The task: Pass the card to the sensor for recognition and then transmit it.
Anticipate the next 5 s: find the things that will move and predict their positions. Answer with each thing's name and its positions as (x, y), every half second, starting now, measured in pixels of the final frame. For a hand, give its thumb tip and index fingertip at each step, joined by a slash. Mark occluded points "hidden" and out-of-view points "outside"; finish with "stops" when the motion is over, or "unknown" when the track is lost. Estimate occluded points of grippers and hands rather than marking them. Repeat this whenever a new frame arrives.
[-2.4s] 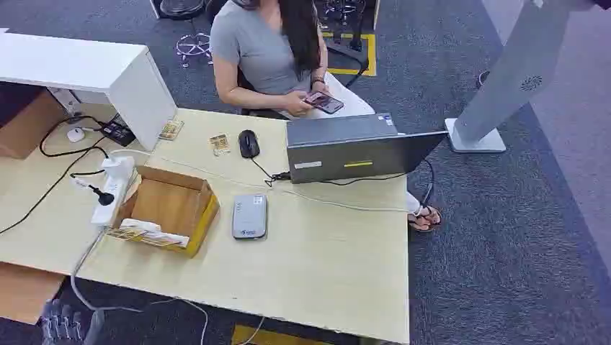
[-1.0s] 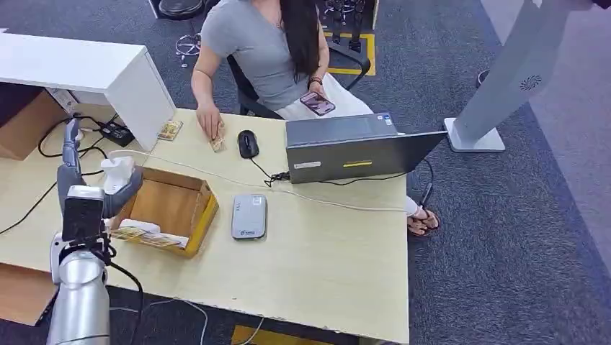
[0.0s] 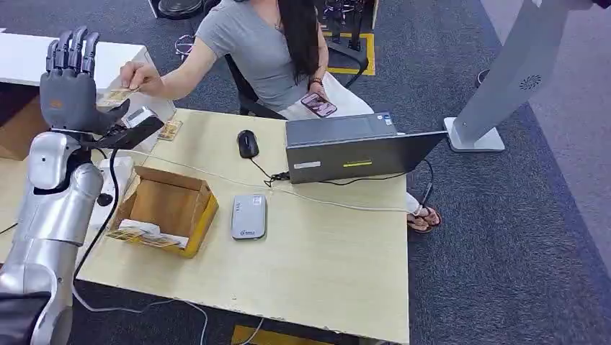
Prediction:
gold patterned card: (115, 96) (106, 69) (107, 68) (114, 71) (165, 120) (192, 144) (206, 150) (222, 156) (233, 159) (233, 159) (240, 183)
robot hand: (127, 102)/(95, 34) (102, 72)/(105, 64) (107, 71)/(109, 62) (113, 75)/(114, 65) (165, 125)/(167, 116) (193, 148)/(196, 140) (207, 154)/(210, 145) (224, 160)/(226, 150) (235, 163)/(236, 153) (235, 163)/(237, 153) (243, 182)/(243, 173)
human hand on the left: (135, 87)/(126, 88) (118, 65)/(110, 61) (241, 76)/(236, 91) (312, 95)/(314, 108) stops

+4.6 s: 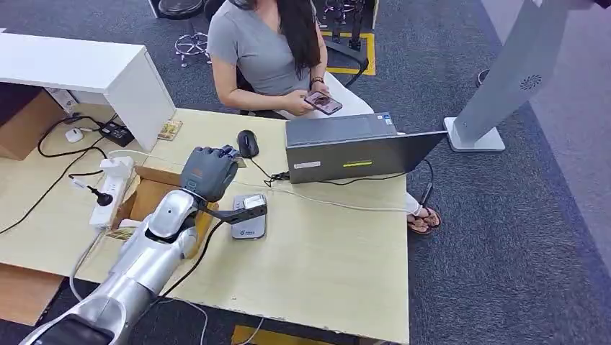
gold patterned card: (233, 159) (242, 189) (255, 194) (245, 171) (234, 148) (222, 126) (210, 104) (197, 81) (198, 91) (209, 122) (213, 142)
robot hand: (235, 163)/(237, 153) (245, 187)/(244, 178) (258, 193)/(258, 184) (247, 172)/(247, 162) (235, 151)/(237, 141) (223, 129)/(224, 119) (209, 107)/(210, 96) (195, 84)/(196, 73) (196, 89)/(194, 65) (205, 111)/(202, 67) (215, 153)/(202, 101)
human hand on the left: (309, 94)/(312, 108) (310, 96)/(313, 108) (310, 95)/(314, 109) (311, 96)/(314, 108) (312, 96)/(314, 108) (289, 91)/(289, 102) (250, 83)/(248, 92) (211, 74)/(207, 82) (200, 86)/(194, 94) (206, 111)/(200, 120) (219, 123)/(214, 133)

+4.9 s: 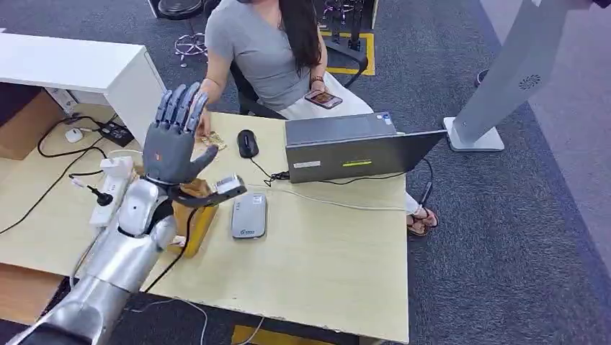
robot hand: (216, 147)/(204, 95) (210, 176)/(193, 126) (200, 249)/(182, 201) (189, 283)/(185, 228) (181, 298)/(181, 239) (167, 281)/(162, 225) (150, 256)/(136, 202) (147, 256)/(133, 203) (148, 257)/(135, 204) (153, 256)/(141, 203) (168, 249)/(157, 196)
human hand on the left: (210, 128)/(205, 138) (257, 105)/(251, 113) (312, 95)/(314, 108) (313, 96)/(314, 108) (313, 99)/(313, 110) (316, 99)/(313, 112) (311, 100)/(313, 111) stops

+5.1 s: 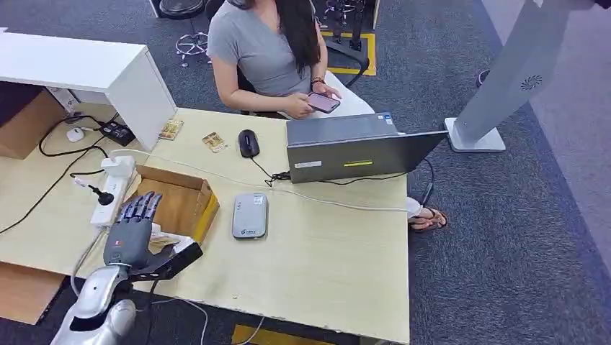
gold patterned card: (160, 240) (160, 240) (160, 240) (160, 240) (160, 239) (159, 237) (159, 234) (159, 234) (159, 234) (164, 155) (166, 115)
robot hand: (171, 247)/(160, 194) (172, 247)/(160, 195) (171, 247)/(159, 195) (169, 253)/(157, 199) (165, 245)/(160, 216) (161, 239)/(162, 229) (161, 239)/(160, 228) (161, 239)/(160, 228) (161, 239)/(160, 228) (164, 159)/(162, 146) (165, 118)/(162, 105)
human hand on the left: (310, 98)/(314, 110) (309, 96)/(314, 110) (309, 96)/(314, 111) (309, 93)/(314, 110) (311, 93)/(314, 108) (310, 89)/(313, 98) (293, 56)/(301, 50) (254, 22)/(249, 21) (231, 120)/(226, 127) (221, 139)/(214, 152) (194, 125)/(191, 137)
human hand on the right: (329, 94)/(341, 97) (329, 94)/(340, 98) (329, 95)/(338, 101) (330, 95)/(339, 103) (331, 103)/(341, 109) (334, 109)/(344, 114) (340, 109)/(351, 114) stops

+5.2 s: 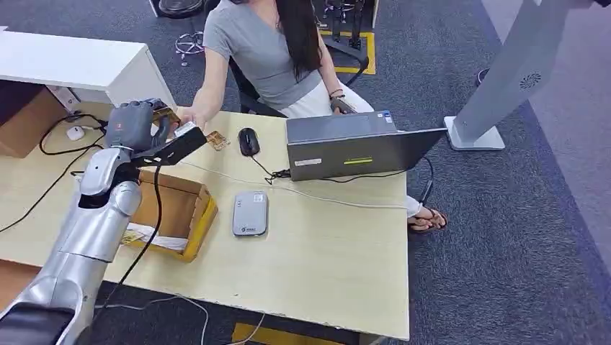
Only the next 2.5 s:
gold patterned card: (165, 114) (165, 114) (165, 115) (181, 135) (208, 166) (209, 167)
robot hand: (165, 118)/(162, 105) (165, 117)/(162, 105) (165, 118)/(161, 98) (172, 141)/(160, 93) (164, 201)/(120, 148) (135, 242)/(52, 195)
human hand on the left: (178, 115)/(179, 126) (176, 114)/(177, 125) (175, 113)/(176, 124) (188, 127)/(186, 140) (209, 151)/(205, 166) (210, 150)/(204, 166)

